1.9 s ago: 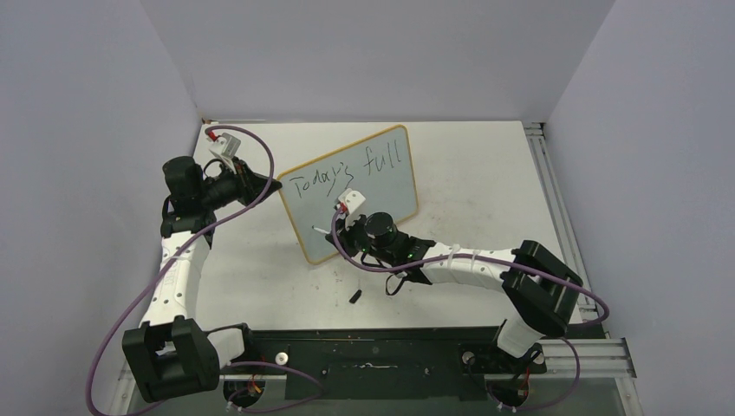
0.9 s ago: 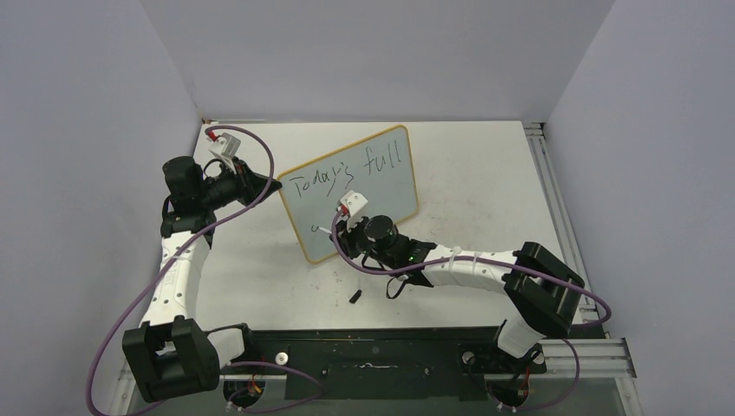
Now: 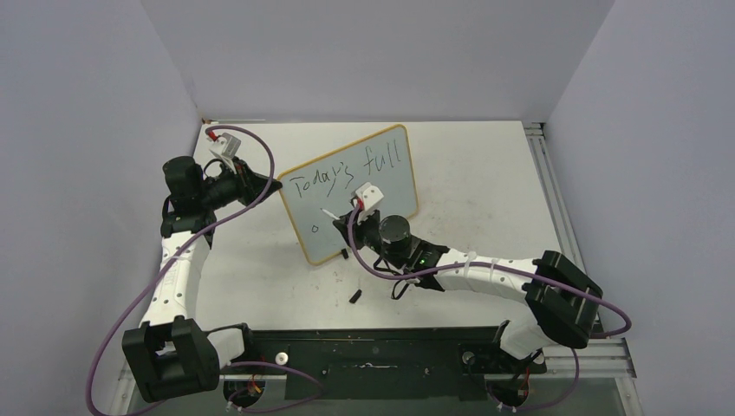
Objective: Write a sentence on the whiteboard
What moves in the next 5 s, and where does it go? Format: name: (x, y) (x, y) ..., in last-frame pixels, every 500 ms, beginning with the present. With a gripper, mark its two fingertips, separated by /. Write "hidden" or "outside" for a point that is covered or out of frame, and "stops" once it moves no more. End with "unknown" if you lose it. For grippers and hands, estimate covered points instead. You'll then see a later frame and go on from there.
white marker pen: (335, 218) (334, 219) (334, 225) (334, 231) (334, 240) (333, 246) (334, 239) (333, 237) (332, 236) (337, 232) (349, 225)
robot's right gripper: (335, 221)/(340, 217) (335, 221)/(339, 217) (332, 224)/(336, 221) (337, 236)/(341, 233) (339, 247)/(343, 243) (333, 246)/(338, 242) (333, 239)/(338, 235) (333, 239)/(337, 235) (333, 237)/(338, 234) (336, 233)/(341, 230) (341, 229)/(346, 225)

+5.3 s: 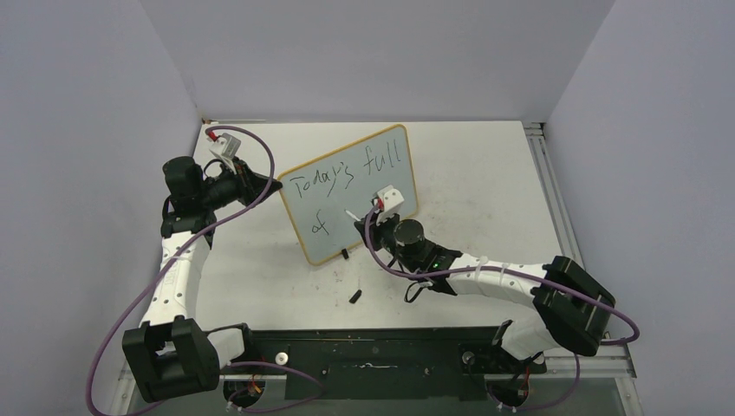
white marker pen: (357, 221) (358, 217) (356, 214) (355, 218) (354, 223) (356, 220) (356, 217) (356, 227) (354, 240) (363, 222) (366, 216)
robot's right gripper: (356, 222)/(361, 220) (358, 220)/(363, 217) (356, 215)/(360, 212) (353, 218)/(358, 215) (354, 224)/(358, 221) (356, 222)/(361, 219) (356, 217)/(361, 214) (356, 232)/(361, 229) (352, 243)/(357, 240) (367, 217)/(372, 215) (367, 218)/(371, 215)

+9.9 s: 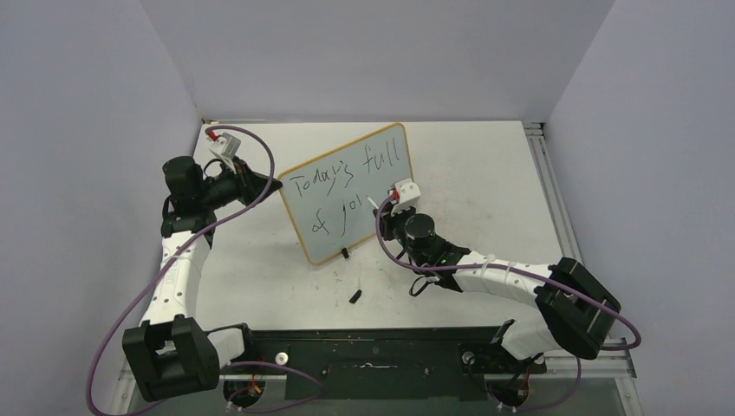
white marker pen: (377, 209) (375, 205) (373, 212) (370, 226) (366, 234) (375, 221) (374, 211) (373, 210) (371, 215) (367, 226) (371, 230)
robot's right gripper: (376, 210)/(381, 208) (376, 207)/(381, 204) (373, 206)/(378, 204) (367, 228)/(372, 226) (366, 235)/(370, 233) (375, 222)/(380, 220) (373, 213)/(378, 211) (372, 213)/(377, 211) (372, 213)/(377, 211) (364, 231)/(369, 229) (369, 231)/(374, 229)

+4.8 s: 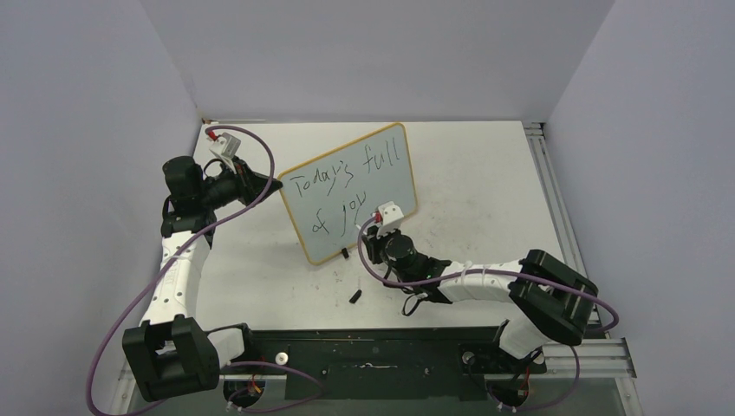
white marker pen: (365, 236) (382, 219) (382, 215) (386, 212) (401, 210) (415, 210) (420, 214) (422, 220) (425, 225) (432, 229) (431, 229)
robot's left gripper: (279, 181)/(281, 181) (279, 181)/(281, 181) (279, 181)/(281, 181) (279, 181)/(281, 181) (279, 182)/(282, 183) (268, 186)/(289, 197) (249, 212)/(279, 217) (309, 240)/(334, 253) (355, 283)/(369, 294) (359, 295)/(365, 300) (354, 294)/(361, 299)
robot's right gripper: (364, 236)/(369, 234) (384, 216)/(389, 215) (382, 217)/(387, 215) (382, 215)/(387, 214) (403, 207)/(408, 206) (413, 213)/(419, 212) (421, 217)/(427, 216) (421, 224)/(426, 223) (425, 227)/(431, 226) stops

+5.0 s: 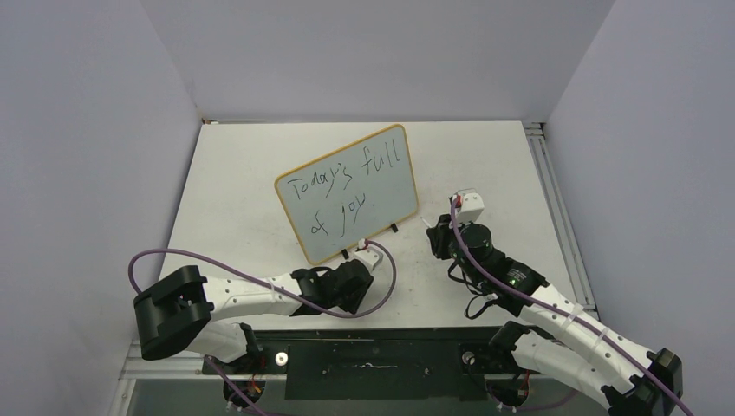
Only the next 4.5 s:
white marker pen: (431, 229) (431, 229) (427, 231) (401, 244) (381, 266) (378, 284) (377, 286) stops
robot's left gripper: (354, 294)/(361, 299) (352, 299)/(356, 303) (353, 302)/(356, 304) (343, 259)/(346, 261) (346, 281)/(348, 285) (350, 290)/(351, 294) stops
robot's right gripper: (429, 230)/(435, 229) (429, 230)/(434, 229) (424, 233)/(430, 232) (404, 231)/(409, 228) (383, 272)/(385, 269) (383, 283)/(384, 279) (381, 282)/(382, 278) stops

